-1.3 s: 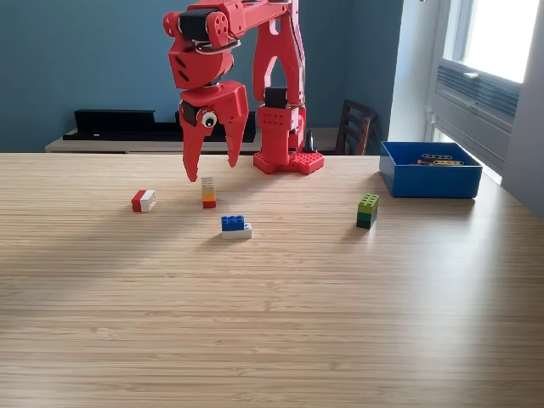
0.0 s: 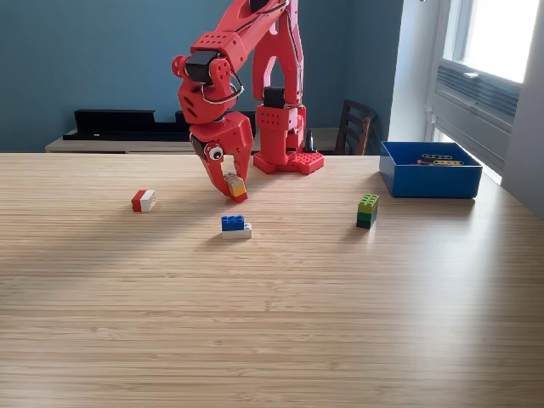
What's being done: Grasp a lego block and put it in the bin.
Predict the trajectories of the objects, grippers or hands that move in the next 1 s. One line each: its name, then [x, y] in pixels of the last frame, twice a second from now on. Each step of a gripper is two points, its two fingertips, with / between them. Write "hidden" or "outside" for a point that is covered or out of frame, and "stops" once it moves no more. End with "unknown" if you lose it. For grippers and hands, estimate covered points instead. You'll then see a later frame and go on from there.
tan, orange and red lego stack: [235, 188] [226, 170] [331, 139]
gripper: [239, 192]/[232, 195] [229, 178]/[222, 180] [323, 148]/[323, 150]

